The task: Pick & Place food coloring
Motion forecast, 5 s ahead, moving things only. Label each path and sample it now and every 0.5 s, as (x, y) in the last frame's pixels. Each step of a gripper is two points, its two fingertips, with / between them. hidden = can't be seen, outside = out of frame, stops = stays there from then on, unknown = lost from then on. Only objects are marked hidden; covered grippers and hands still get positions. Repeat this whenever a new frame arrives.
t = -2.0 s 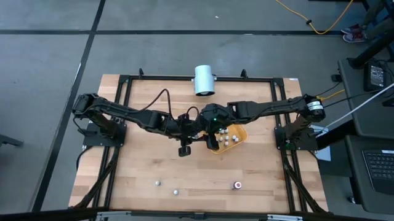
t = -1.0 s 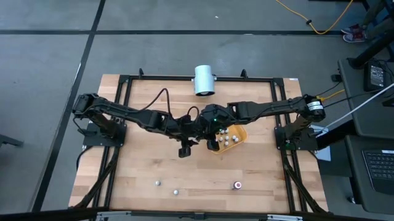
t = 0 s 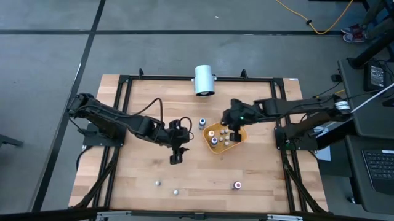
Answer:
robot's left gripper: (188, 141)/(189, 150) (189, 142)/(189, 150) (190, 142)/(191, 151) (191, 141)/(192, 149) (191, 141)/(192, 149) (192, 140)/(192, 149) (192, 140)/(192, 149) (192, 140)/(192, 149) (185, 148)/(185, 157) (164, 166)/(164, 175) (149, 176)/(149, 184)
robot's right gripper: (223, 125)/(223, 122) (230, 127)/(230, 125) (230, 127)/(231, 125) (230, 127)/(230, 126) (229, 127)/(230, 125) (227, 129)/(228, 128) (227, 129)/(229, 126) (226, 128)/(227, 125) (217, 130)/(217, 126) (216, 144)/(215, 140) (212, 143)/(212, 139)

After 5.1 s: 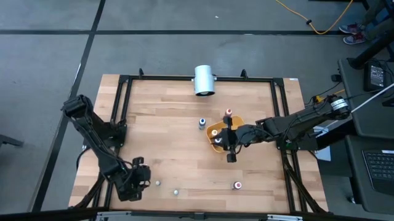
small white-capped food coloring bottle: (158, 183) (158, 183) (158, 183) (158, 183) (158, 183) (160, 175) (163, 168) (170, 156) (174, 151) (175, 149) (176, 148)
robot's left gripper: (149, 177)/(149, 185) (156, 177)/(156, 186) (160, 180)/(160, 188) (158, 180)/(158, 187) (157, 179)/(157, 185) (158, 181)/(158, 183) (161, 175)/(161, 178) (172, 159)/(171, 161) (176, 152)/(176, 154) stops
robot's right gripper: (211, 144)/(211, 139) (211, 148)/(210, 142) (211, 149)/(210, 139) (211, 149)/(210, 139) (211, 149)/(210, 139) (211, 149)/(210, 139) (210, 150)/(210, 140) (200, 152)/(199, 143) (181, 154)/(180, 145) (176, 151)/(176, 142) (177, 150)/(176, 143)

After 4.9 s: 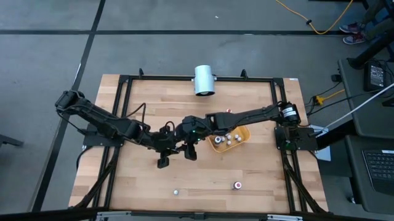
small white-capped food coloring bottle: (176, 148) (177, 148) (177, 148) (179, 147) hidden hidden hidden (224, 116) (234, 117) (234, 121) (234, 126)
robot's left gripper: (178, 150)/(178, 153) (179, 150)/(178, 153) (179, 151)/(179, 153) (180, 150)/(180, 153) (180, 151)/(180, 153) (177, 152)/(176, 158) (167, 150)/(167, 158) (167, 148)/(168, 155) (170, 140)/(171, 147) stops
robot's right gripper: (176, 150)/(176, 142) (177, 150)/(177, 148) (178, 151)/(177, 149) (178, 153)/(178, 147) (178, 150)/(178, 148) (178, 148)/(178, 146) (193, 133)/(193, 130) (222, 116)/(224, 114) (233, 117)/(235, 116) (230, 126)/(232, 124) (233, 126)/(235, 125)

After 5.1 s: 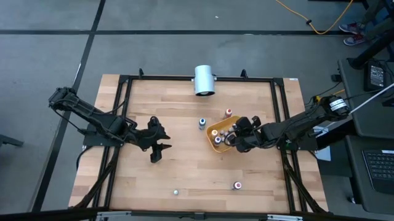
small white-capped food coloring bottle: (235, 126) (236, 126) hidden hidden hidden hidden hidden (224, 130) stops
robot's left gripper: (171, 139)/(172, 146) (171, 139)/(171, 147) (170, 142)/(171, 149) (171, 142)/(171, 149) (171, 142)/(171, 150) (171, 142)/(171, 150) (171, 143)/(172, 150) (168, 155)/(167, 162) (166, 179)/(163, 186) (172, 185)/(170, 195) (177, 188)/(176, 196)
robot's right gripper: (234, 126)/(235, 124) (235, 126)/(237, 125) (231, 127)/(232, 126) (231, 125)/(233, 124) (228, 126)/(230, 125) (228, 126)/(231, 124) (226, 124)/(229, 122) (229, 127)/(232, 123) (220, 140)/(222, 135) (219, 147)/(220, 142) (219, 150)/(220, 145)

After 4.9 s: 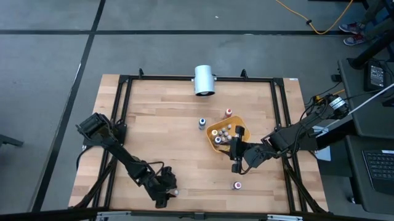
small white-capped food coloring bottle: (176, 192) (175, 190) (177, 188) (180, 187) (186, 174) (203, 146) hidden hidden hidden hidden hidden
robot's left gripper: (177, 188)/(176, 197) (177, 187)/(177, 193) (180, 186)/(180, 191) (183, 187)/(183, 190) (188, 178)/(188, 181) (205, 147)/(205, 150) (223, 131)/(224, 134) (235, 130)/(235, 133) (239, 127)/(239, 129) stops
robot's right gripper: (219, 150)/(220, 145) (219, 150)/(220, 145) (219, 150)/(220, 145) (219, 150)/(220, 145) (219, 148)/(220, 143) (239, 143)/(240, 138) (249, 138)/(250, 133) (256, 125)/(257, 120) (258, 121)/(259, 116) stops

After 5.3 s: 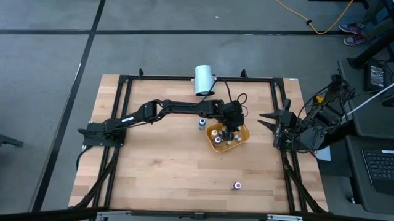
robot's left gripper: (240, 128)/(239, 131) (240, 128)/(239, 131) (239, 130)/(239, 133) (240, 133)/(240, 136) (241, 134)/(240, 137) (240, 135)/(240, 137) (240, 135)/(240, 137) (240, 134)/(240, 138) (242, 131)/(241, 135) (237, 117)/(236, 121) (204, 125)/(203, 128)

